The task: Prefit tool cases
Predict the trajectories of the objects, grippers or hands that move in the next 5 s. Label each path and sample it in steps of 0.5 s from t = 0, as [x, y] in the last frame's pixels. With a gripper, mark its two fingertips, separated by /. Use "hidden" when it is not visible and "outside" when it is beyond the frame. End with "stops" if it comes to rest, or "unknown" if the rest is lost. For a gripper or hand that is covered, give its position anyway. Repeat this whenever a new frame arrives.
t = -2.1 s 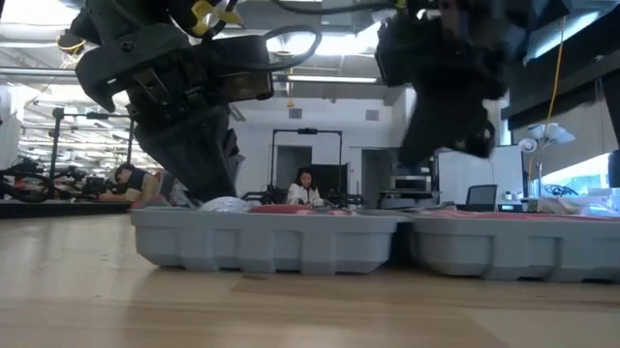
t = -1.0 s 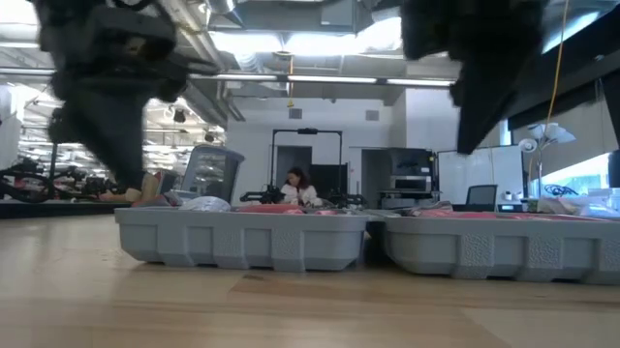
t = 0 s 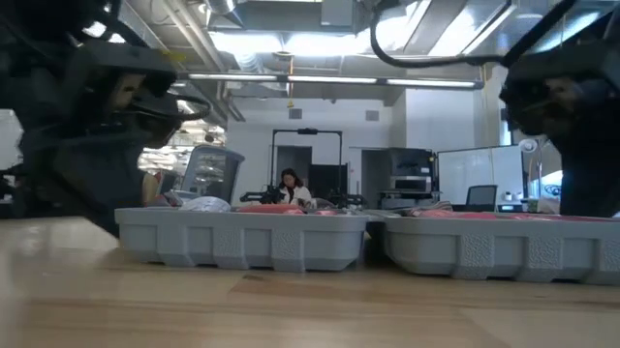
gray plastic tool case: [374, 244] [360, 244] [357, 214] [354, 184] [339, 211] [331, 237] stops
pink-handled hammer: [506, 217] [494, 217] [493, 207] [492, 198] [497, 197] stops
clear screwdriver with brass cap: hidden hidden hidden [426, 207] [447, 211] stops
hex key set in pink holder: [431, 213] [421, 213] [413, 211] [405, 210] [419, 208] stops
robot's left gripper: [154, 250]/[154, 250] [193, 246]/[193, 246] [269, 116]/[269, 116] [273, 114]/[273, 114] [196, 182]/[196, 182] [21, 233]/[21, 233] [52, 238]/[52, 238] [130, 234]/[130, 234] [126, 244]/[126, 244] [115, 249]/[115, 249] [122, 256]/[122, 256]
robot's right gripper: [573, 235]/[573, 235] [539, 256]/[539, 256] [521, 256]/[521, 256] [507, 255]/[507, 255] [512, 256]/[512, 256] [542, 267]/[542, 267] outside [511, 129]/[511, 129] [477, 114]/[487, 136] [609, 195]/[610, 195] [513, 245]/[513, 245]

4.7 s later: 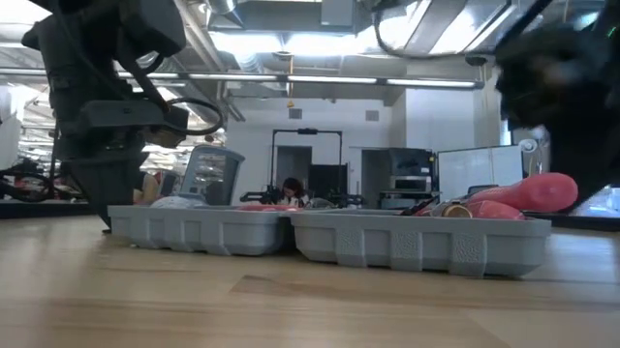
gray plastic tool case: [329, 237] [329, 237] [339, 201] [355, 234] [355, 234] [355, 234] [355, 234] [355, 234] [350, 234] [343, 233] [342, 232]
pink-handled hammer: [502, 198] [502, 198] [510, 200] [513, 200] [513, 200] [513, 200] [513, 200] [513, 200] [503, 200] [485, 201] [476, 188]
clear screwdriver with brass cap: [450, 212] [450, 212] [474, 195] [478, 211] [476, 211] [472, 210] [472, 210] [472, 210] [468, 210] [460, 210] [462, 200]
hex key set in pink holder: [421, 208] [421, 208] hidden [446, 210] [446, 210] [446, 210] [446, 210] [446, 210] [442, 210] [436, 210] [436, 204]
robot's left gripper: [119, 249]/[119, 249] [127, 257]/[127, 257] [177, 258]/[177, 258] [160, 244]/[160, 244] [154, 243]/[154, 243] [125, 244]/[125, 244] [99, 239]/[99, 239] [105, 237]/[105, 237] [107, 235]/[107, 235] [102, 234]/[102, 234] [100, 234]/[100, 234]
robot's right gripper: [557, 213]/[557, 213] [487, 246]/[487, 246] [462, 245]/[462, 245] [499, 230]/[499, 230] [497, 132]/[497, 132] [460, 83]/[466, 84] [418, 145]/[459, 144] [500, 130]/[525, 131] [493, 186]/[524, 190] [480, 216]/[512, 219] [466, 203]/[482, 207]

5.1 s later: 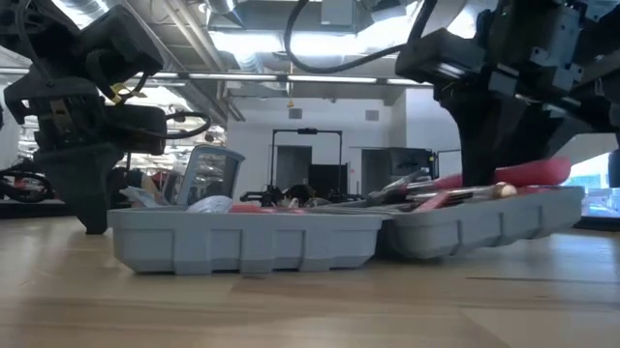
gray plastic tool case: [343, 232] [338, 239] [333, 239] [333, 239] [333, 239] [334, 239] [351, 244] [355, 246] [355, 246] [356, 248] [358, 251]
pink-handled hammer: [477, 182] [470, 201] [463, 203] [461, 206] [462, 205] [465, 202] [473, 195] [475, 195] [475, 195] [470, 198] [465, 202]
clear screwdriver with brass cap: [465, 194] [469, 209] [465, 207] [455, 203] [456, 204] [461, 208] [485, 209] stops
hex key set in pink holder: [438, 201] [437, 209] [432, 208] [429, 207] [430, 207] [434, 208] [457, 209] stops
robot's right gripper: [471, 197]/[491, 202] [458, 201]/[501, 213] [486, 205]/[487, 206] [478, 182]/[479, 182] [394, 197]/[422, 202] [408, 212]/[415, 213] [411, 205]/[413, 205] [456, 146]/[456, 146] [399, 174]/[411, 176] [397, 218]/[412, 217] [397, 213]/[397, 213]

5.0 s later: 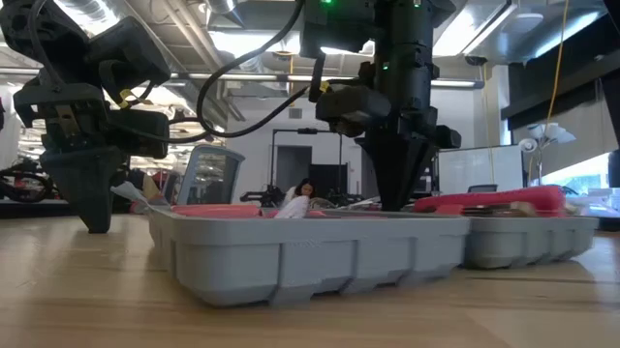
gray plastic tool case: [358, 251] [354, 264] stops
pink-handled hammer: [465, 202] [438, 165] [431, 143] [443, 139] [478, 192] [504, 220] [508, 228] [508, 228] [508, 228] [474, 216] [440, 204]
clear screwdriver with brass cap: [485, 210] [509, 209] stops
robot's left gripper: [99, 238]/[99, 238] [99, 238]/[99, 238] [53, 234]/[53, 234] [66, 228]/[66, 228] [67, 226]/[67, 226] [66, 225]/[66, 225] [66, 225]/[66, 225] [70, 226]/[70, 226] [69, 226]/[69, 226] [68, 225]/[68, 225] [122, 180]/[122, 180]
robot's right gripper: [397, 213]/[397, 213] [365, 166]/[365, 166] [375, 151]/[376, 151] [398, 158]/[398, 159] [448, 195]/[448, 196] [460, 221]/[464, 226] [450, 201]/[460, 207] [524, 191]/[536, 198] [546, 220]/[565, 224] [562, 261]/[569, 259] [482, 203]/[489, 206]

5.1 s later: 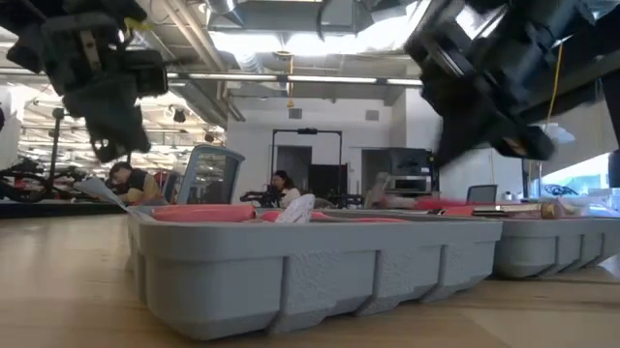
pink-handled hammer: [431, 201] hidden hidden hidden [521, 201] [510, 197] hidden hidden hidden hidden hidden
robot's left gripper: [147, 152]/[147, 152] [155, 125]/[155, 125] [140, 141]/[140, 141] [141, 144]/[141, 144] [138, 147]/[138, 147] [133, 153]/[133, 153] [122, 162]/[122, 162] [122, 163]/[122, 163] [123, 164]/[123, 164] [89, 211]/[89, 211] [89, 211]/[89, 211]
robot's right gripper: [439, 175]/[439, 176] [385, 152]/[386, 152] [400, 181]/[414, 184] [414, 227]/[428, 223] [441, 241]/[441, 241] [454, 194]/[455, 194] [444, 225]/[449, 223] [427, 187]/[437, 185] [468, 111]/[482, 128] [483, 208]/[500, 209] [471, 214]/[487, 212]

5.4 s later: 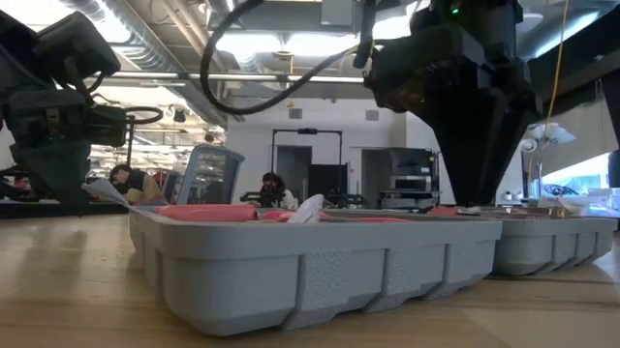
clear screwdriver with brass cap: [511, 212] [511, 212] [510, 212] [508, 211] [508, 211] [505, 208] [494, 196] [480, 188] [462, 186] [444, 184] [433, 183]
robot's right gripper: [468, 202]/[484, 201] [461, 218]/[476, 215] [469, 213]/[471, 213] [467, 193]/[467, 193] [443, 195]/[459, 193] [455, 217]/[479, 212] [463, 226]/[470, 224] [457, 195]/[463, 194] [386, 172]/[390, 173] [387, 207]/[392, 208] [379, 205]/[400, 209]

